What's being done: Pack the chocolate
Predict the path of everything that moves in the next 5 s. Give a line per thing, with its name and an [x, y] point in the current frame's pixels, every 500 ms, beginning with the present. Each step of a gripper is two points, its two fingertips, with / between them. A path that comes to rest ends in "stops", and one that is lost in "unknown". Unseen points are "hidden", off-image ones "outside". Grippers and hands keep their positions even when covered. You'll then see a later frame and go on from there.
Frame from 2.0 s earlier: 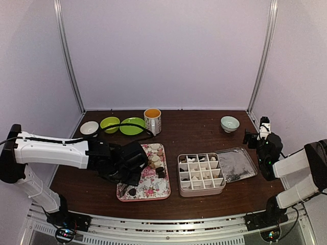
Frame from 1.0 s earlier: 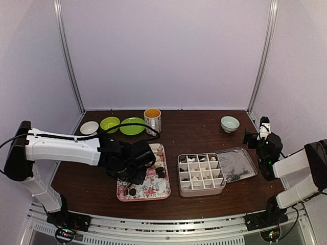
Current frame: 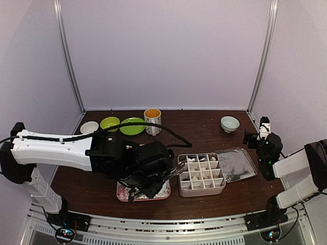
metal tongs: [159, 180] [163, 183] [165, 187] [162, 187] [147, 180] [142, 183] [146, 185] [143, 182] [137, 178] [142, 176] [165, 180]
caramel chocolate piece: [182, 164] [186, 169] [188, 175] [188, 183] [186, 188] stops
dark square chocolate: hidden hidden hidden hidden [161, 175] [161, 175] [161, 175] [158, 171] [153, 165] [163, 162] [192, 169]
robot's left gripper: [155, 183]/[159, 186] [159, 186]/[164, 190] [160, 190]/[165, 194] [159, 189]/[167, 196] [136, 181]/[145, 186] [134, 186]/[143, 190] [138, 188]/[148, 192] [139, 188]/[148, 192] [131, 183]/[137, 186] [136, 177]/[143, 180] [169, 184]/[175, 188]

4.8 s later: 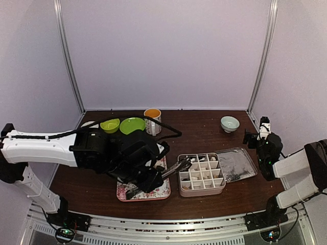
metal tongs: [160, 177] [176, 188] [171, 187] [156, 184] [137, 181] [134, 179] [137, 177] [139, 176] [139, 176] [140, 175] [138, 169]
dark square chocolate: [188, 164] [202, 179] [199, 184] [197, 187] stops
tan chocolate piece: hidden hidden hidden hidden [158, 164] [158, 164] [158, 164] hidden hidden hidden [154, 151]
robot's left gripper: [156, 180]/[162, 184] [172, 189]/[177, 194] [170, 189]/[177, 195] [150, 183]/[158, 188] [127, 180]/[136, 185] [125, 179]/[135, 185] [128, 178]/[137, 184] [129, 178]/[138, 184] [132, 177]/[139, 181] [133, 177]/[139, 181] [134, 173]/[139, 176]

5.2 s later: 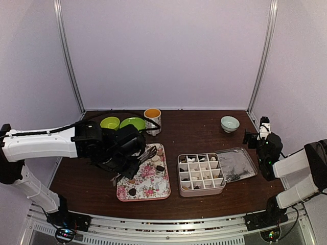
metal tongs: [135, 165] [134, 163] [143, 161] [147, 163] [151, 165] [172, 176] [178, 184] [180, 183] [177, 178] [154, 161] [138, 155]
tan chocolate piece: [154, 151] [157, 147] [170, 146] [175, 147] [181, 150] [202, 167] [208, 177] [208, 185] stops
robot's left gripper: [131, 167]/[136, 170] [132, 165]/[136, 167] [141, 165]/[144, 167] [144, 166]/[147, 169] [148, 169]/[152, 172] [170, 180]/[173, 183] [176, 187]/[179, 191] [176, 184]/[180, 190] [171, 178]/[177, 184] [151, 161]/[157, 165] [133, 157]/[139, 160]

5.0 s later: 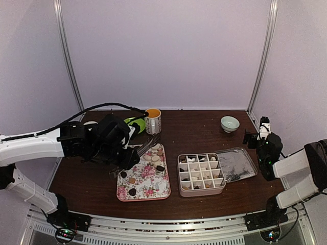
metal tongs: [136, 155] [131, 157] [126, 160] [122, 165] [119, 167] [116, 170] [112, 170] [110, 171] [110, 173] [111, 175] [113, 175]
robot's left gripper: [132, 157]/[139, 160] [127, 158]/[133, 161] [121, 163]/[128, 166] [117, 167]/[124, 170] [115, 171]/[122, 174] [111, 171]/[118, 175] [105, 171]/[113, 175] [103, 172]/[111, 175] [103, 174]/[111, 177] [104, 176]/[112, 180] [106, 175]/[114, 179]

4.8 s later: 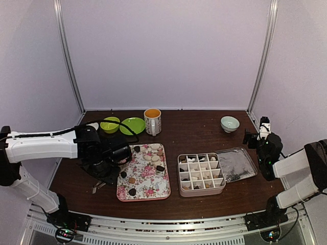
metal tongs: [113, 175] [114, 174] [116, 173] [116, 172] [122, 162] [163, 166] [187, 180] [193, 184] [196, 185] [190, 178] [161, 161]
brown chocolate piece: [123, 167] [125, 166] [127, 166] hidden [143, 150] [190, 154] [215, 170] [220, 175] [219, 181] [218, 185] [218, 185]
robot's left gripper: [105, 176]/[113, 181] [108, 175]/[116, 179] [109, 176]/[117, 181] [109, 175]/[116, 179] [115, 165]/[121, 167] [157, 165]/[162, 168] [185, 183]/[189, 188] [189, 187]/[193, 192] [190, 186]/[196, 192] [188, 181]/[195, 187] [156, 158]/[164, 162]

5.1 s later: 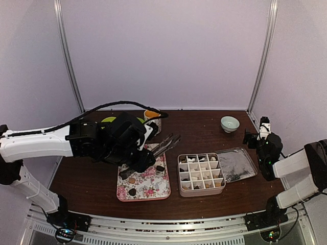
metal tongs: [151, 156] [134, 153] [127, 154] [125, 157] [124, 160] [129, 166] [130, 169] [132, 173] [133, 177] stops
robot's left gripper: [147, 157]/[154, 162] [127, 153]/[135, 156] [123, 154]/[131, 157] [120, 159]/[128, 162] [119, 162]/[126, 165] [124, 168]/[131, 171] [126, 169]/[135, 172] [122, 163]/[134, 166] [114, 151]/[130, 154] [114, 146]/[134, 151] [115, 141]/[134, 146]

